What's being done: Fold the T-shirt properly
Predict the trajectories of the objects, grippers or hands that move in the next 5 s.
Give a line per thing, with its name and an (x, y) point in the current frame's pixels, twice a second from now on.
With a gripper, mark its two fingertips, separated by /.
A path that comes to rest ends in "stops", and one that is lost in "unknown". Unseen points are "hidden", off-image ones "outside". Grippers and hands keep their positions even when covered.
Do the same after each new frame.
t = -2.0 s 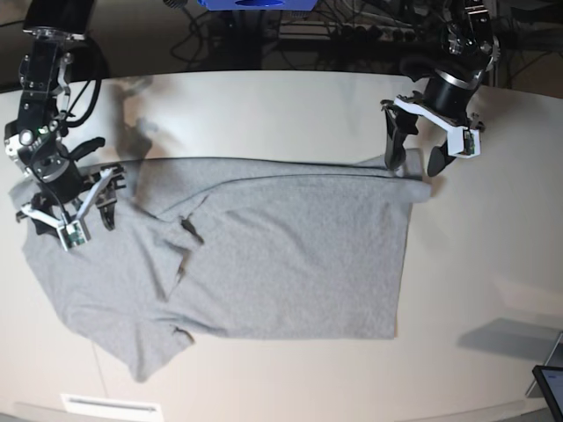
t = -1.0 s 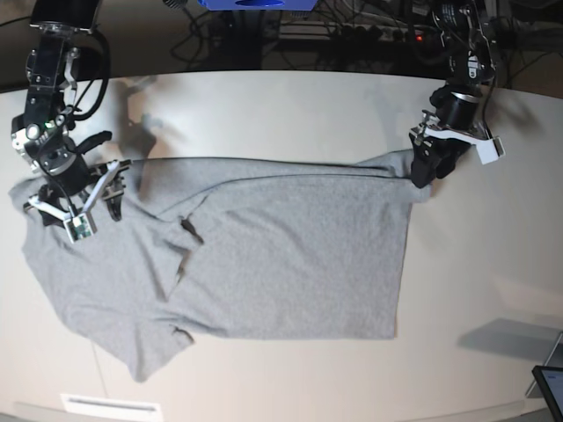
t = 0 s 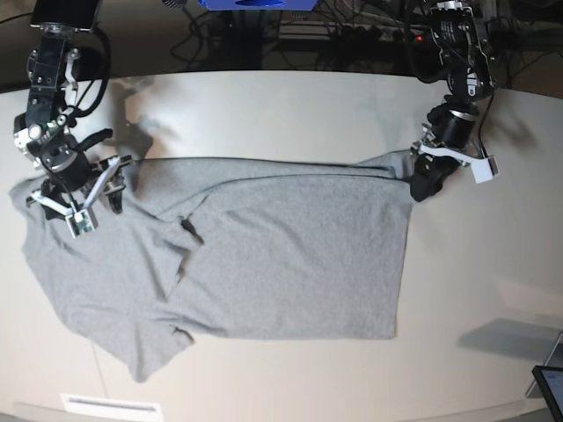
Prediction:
grey T-shirt: (214, 252) (214, 253) (214, 253) (214, 253) (214, 253) (214, 253) (214, 253) (214, 253) (215, 247) (218, 232) (221, 219)
robot's left gripper: (418, 193)/(412, 195) (418, 209)/(415, 211) (394, 242)/(391, 243) (395, 237)/(393, 238) (400, 242)/(392, 245) (422, 258)/(383, 265) (385, 217)/(363, 215) (385, 211)/(343, 207) (386, 189)/(344, 183) (406, 163)/(364, 160) (413, 152)/(371, 148)
robot's right gripper: (113, 212)/(83, 222) (113, 213)/(82, 223) (113, 213)/(82, 223) (113, 213)/(82, 223) (113, 213)/(82, 222) (112, 212)/(82, 222) (114, 220)/(79, 231) (104, 220)/(71, 227) (107, 202)/(74, 208) (108, 183)/(75, 190) (104, 166)/(70, 171)

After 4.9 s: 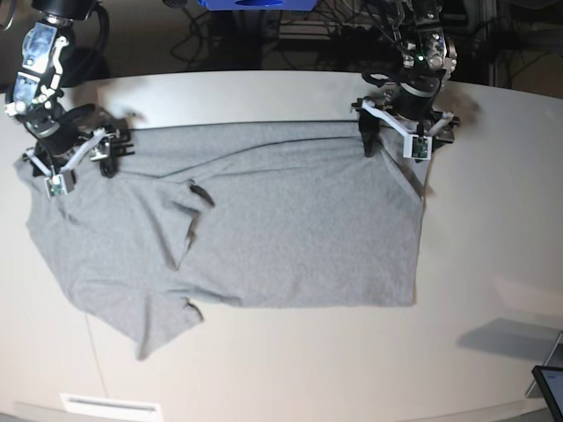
grey T-shirt: (222, 220) (219, 214) (217, 210) stops
robot's left gripper: (413, 151)/(371, 147) (414, 147)/(372, 142) (435, 155)/(391, 151) (443, 177)/(398, 174) (497, 209)/(453, 217) (494, 204)/(450, 208) (495, 199)/(451, 202) (496, 199)/(452, 202) (511, 192)/(468, 198) stops
robot's right gripper: (105, 170)/(71, 175) (102, 154)/(67, 161) (94, 160)/(59, 168) (79, 201)/(42, 211) (44, 257)/(10, 266) (64, 274)/(34, 275) (55, 284)/(31, 276) (68, 276)/(44, 270) (55, 266)/(32, 257) (68, 267)/(45, 258) (66, 260)/(61, 258)

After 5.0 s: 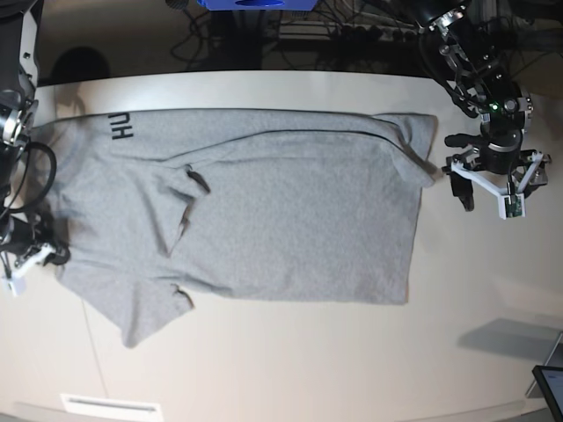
robot's left gripper: (510, 195)/(467, 201) (506, 219)/(466, 229) (486, 266)/(452, 278) (447, 282)/(421, 297) (416, 282)/(385, 292) (416, 282)/(385, 294) (394, 292)/(367, 306) (394, 287)/(389, 289) (402, 284)/(398, 285) (389, 285)/(385, 285) (407, 266)/(402, 265)

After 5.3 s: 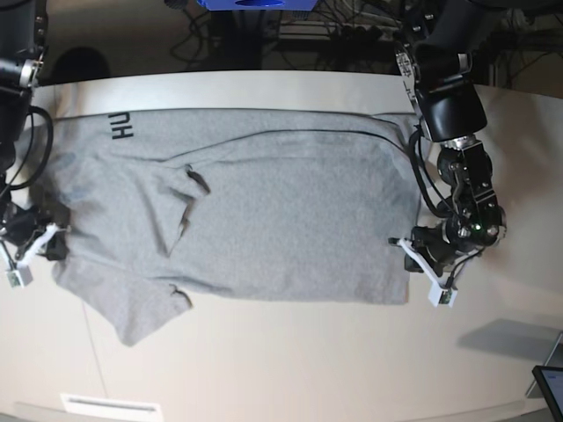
grey T-shirt: (217, 209) (217, 209) (217, 209) (217, 209) (217, 209) (216, 208) (216, 207) (217, 205) (217, 199) (216, 189) (214, 178)
robot's left gripper: (408, 261)/(403, 260) (432, 286)/(407, 292) (406, 296)/(384, 308) (427, 289)/(402, 298) (388, 295)/(364, 302) (380, 292)/(378, 293) (379, 291)/(376, 291) (391, 277)/(388, 276) (419, 267)/(416, 266) (417, 244)/(415, 243) (400, 207)/(398, 206)
robot's right gripper: (62, 258)/(60, 258) (63, 255)/(61, 255) (63, 254)/(61, 254) (62, 254)/(61, 254) (61, 254)/(60, 254) (62, 254)/(60, 254) (62, 254)/(60, 254) (61, 263)/(59, 263) (48, 263)/(47, 264) (40, 247)/(38, 247) (42, 216)/(40, 216)

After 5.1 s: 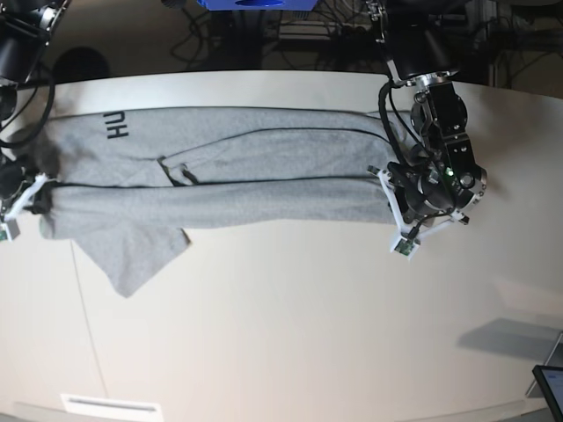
robot's left gripper: (398, 202)/(396, 201) (400, 192)/(397, 191) (409, 196)/(390, 184) (413, 214)/(393, 202) (465, 249)/(443, 242) (476, 244)/(454, 237) (486, 223)/(465, 218) (492, 209)/(471, 204) (495, 205)/(474, 200) stops
robot's right gripper: (44, 211)/(43, 211) (50, 200)/(49, 200) (57, 197)/(42, 197) (28, 199)/(7, 198) (5, 240)/outside (94, 269)/(65, 279) (128, 287)/(100, 294) (147, 274)/(121, 281) (144, 280)/(118, 287) (137, 286)/(111, 289) (141, 282)/(127, 285)

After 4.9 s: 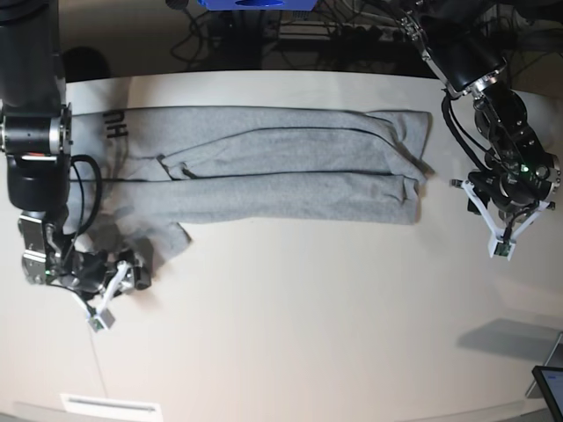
grey T-shirt: (214, 174) (214, 173) (216, 171) (218, 167) (220, 164) stops
robot's left gripper: (495, 206)/(474, 200) (494, 206)/(473, 200) (489, 210)/(468, 205) (471, 215)/(451, 210) (443, 223)/(423, 216) (420, 225)/(402, 216) (423, 224)/(404, 215) (423, 223)/(404, 214) (423, 223)/(404, 214) (421, 223)/(402, 214) (422, 217)/(403, 208)
robot's right gripper: (146, 283)/(122, 288) (132, 279)/(131, 279) (111, 282)/(110, 282) (80, 237)/(79, 238) (81, 185)/(80, 186) (71, 163)/(70, 164) (73, 161)/(72, 161) (80, 152)/(79, 152) (83, 147)/(65, 151) (64, 185)/(44, 192) (86, 230)/(85, 231)

